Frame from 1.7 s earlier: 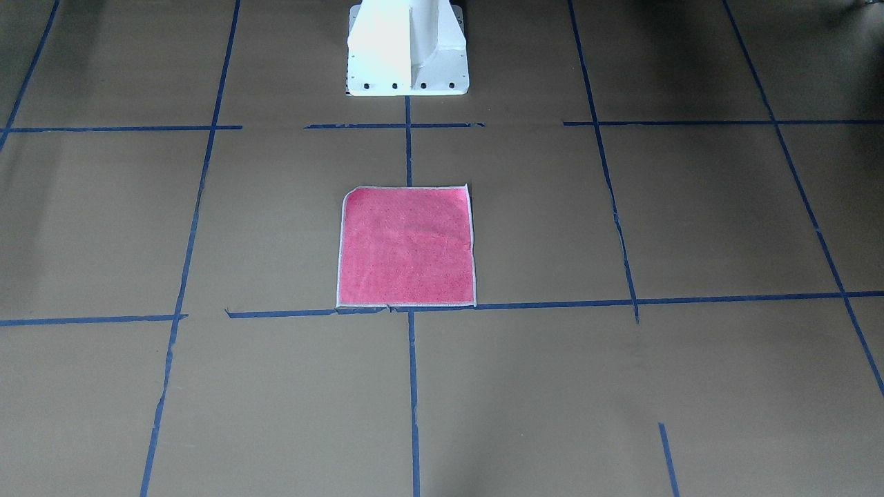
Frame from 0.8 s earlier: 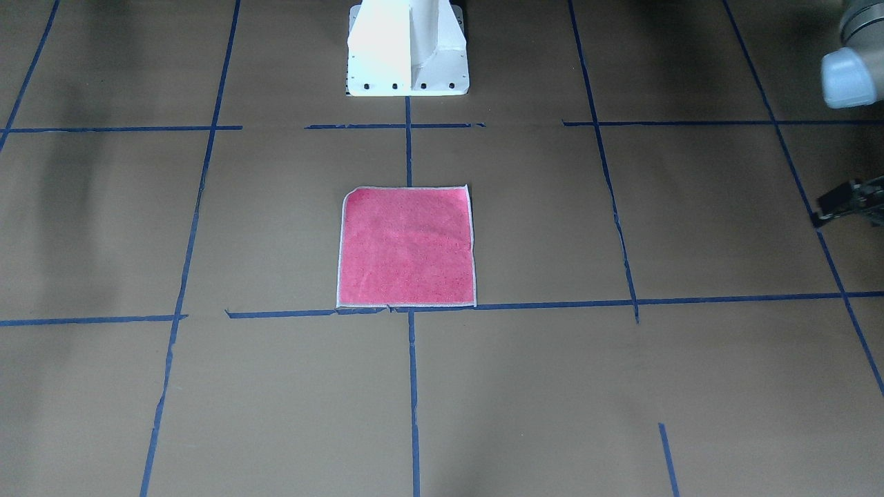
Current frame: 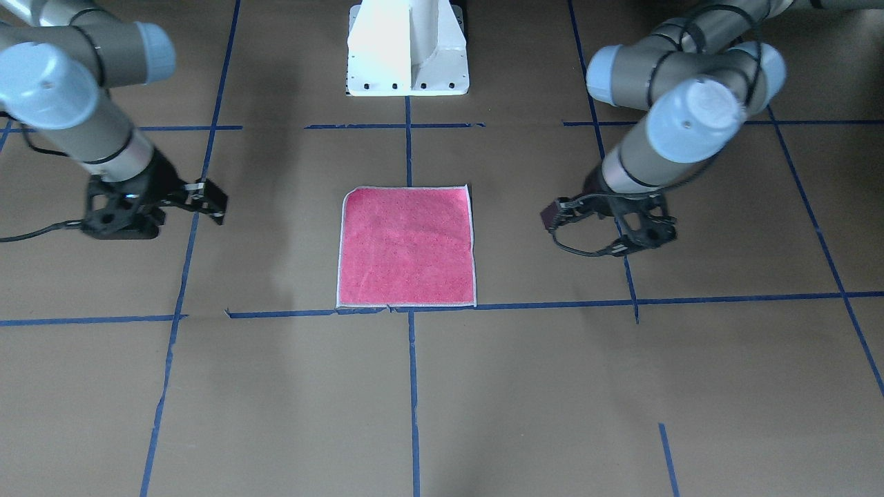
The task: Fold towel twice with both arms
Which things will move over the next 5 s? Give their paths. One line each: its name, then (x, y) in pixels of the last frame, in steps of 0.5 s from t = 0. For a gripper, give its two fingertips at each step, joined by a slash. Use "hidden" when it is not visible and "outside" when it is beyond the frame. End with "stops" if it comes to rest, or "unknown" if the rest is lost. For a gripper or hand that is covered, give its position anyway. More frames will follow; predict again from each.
robot's left gripper: (598, 216)/(552, 228) (521, 188)/(482, 212) (484, 162)/(451, 190) (481, 157)/(450, 185) (483, 162)/(453, 190) (488, 167)/(458, 196) (485, 175)/(455, 202) (484, 177)/(457, 200) (477, 182)/(459, 196) (472, 185)/(461, 194) (468, 186)/(459, 194)
robot's right gripper: (218, 220)/(164, 220) (298, 204)/(249, 198) (333, 191)/(289, 179) (363, 185)/(321, 168) (367, 202)/(327, 183) (358, 214)/(318, 193) (360, 209)/(321, 188) stops

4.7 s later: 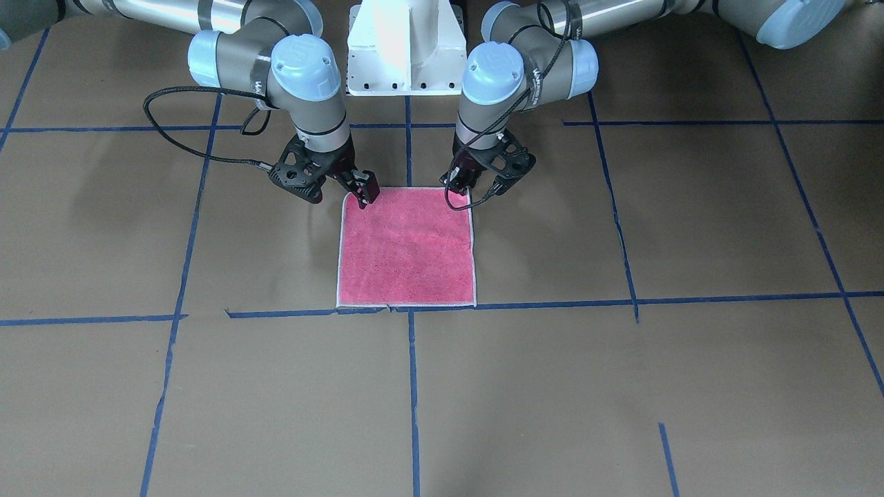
robot's left gripper: (470, 186)/(460, 193) (469, 186)/(459, 194) (464, 190)/(463, 190) (462, 190)/(462, 190) (463, 191)/(462, 191) (463, 191)/(462, 191) (463, 191)/(463, 191) (463, 191)/(463, 191) (463, 191)/(463, 192) (465, 198)/(465, 198) (468, 208)/(468, 208)
robot's right gripper: (363, 205)/(324, 185) (363, 205)/(324, 185) (363, 205)/(324, 185) (363, 203)/(324, 183) (367, 195)/(329, 174) (366, 193)/(331, 175) (359, 194)/(339, 183) (351, 191)/(346, 188) (348, 190)/(348, 190) (348, 195)/(347, 195) (346, 202)/(345, 202)

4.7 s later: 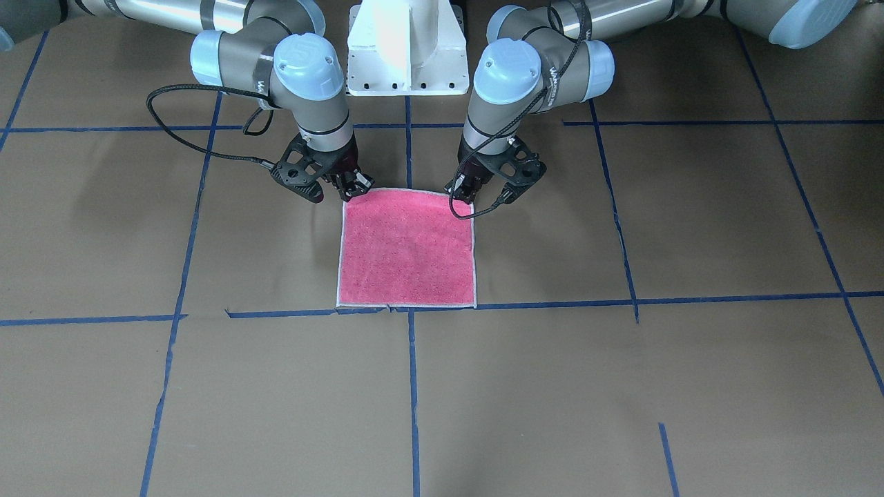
robot's left gripper: (467, 201)/(466, 201) (470, 211)/(470, 211) (474, 216)/(473, 216) (470, 209)/(470, 209) (471, 188)/(471, 188) (471, 172)/(471, 172) (469, 172)/(469, 172) (470, 193)/(469, 193) (471, 220)/(471, 220) (470, 234)/(469, 235) (474, 250)/(474, 251)
robot's right gripper: (348, 198)/(347, 197) (344, 205)/(344, 205) (341, 209)/(341, 209) (344, 202)/(344, 202) (348, 185)/(347, 185) (348, 172)/(348, 172) (350, 171)/(350, 171) (339, 192)/(339, 192) (340, 211)/(340, 211) (347, 231)/(346, 231) (343, 245)/(342, 244)

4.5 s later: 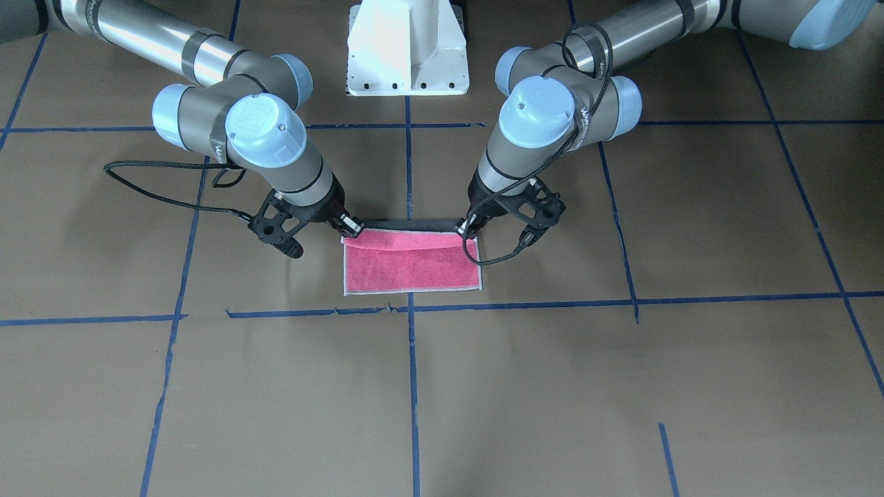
robot's left gripper: (470, 235)/(470, 236) (474, 251)/(474, 251) (476, 261)/(475, 261) (477, 261)/(471, 268) (495, 258)/(471, 284) (523, 262)/(488, 287) (513, 243)/(473, 259) (498, 234)/(457, 245) (488, 236)/(458, 244) (480, 236)/(458, 241) (474, 237)/(462, 240)
robot's right gripper: (346, 232)/(346, 232) (343, 245)/(342, 245) (341, 254)/(340, 254) (342, 260)/(337, 257) (344, 287)/(307, 266) (280, 318)/(236, 297) (219, 315)/(171, 300) (197, 313)/(148, 301) (188, 311)/(139, 300) stops

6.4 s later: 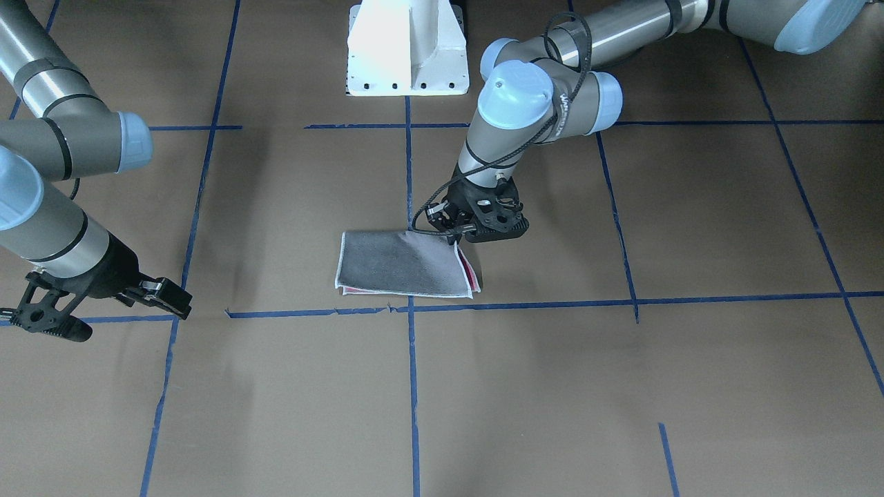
pink and grey towel: (406, 262) (395, 262) (383, 262) (373, 261) stops
robot's left gripper: (453, 242)/(452, 242) (422, 238)/(421, 238) (377, 233)/(376, 233) (349, 230)/(349, 229) (351, 230)/(346, 228) (372, 237)/(337, 222) (426, 234)/(376, 215) (556, 237)/(497, 221) (736, 242)/(678, 230) outside/(846, 231) outside
robot's right gripper: (185, 313)/(136, 301) (181, 314)/(132, 302) (173, 313)/(124, 300) (166, 313)/(117, 300) (163, 313)/(115, 300) (168, 311)/(119, 298) (168, 305)/(118, 294) (120, 301)/(65, 294) (20, 284)/outside outside outside

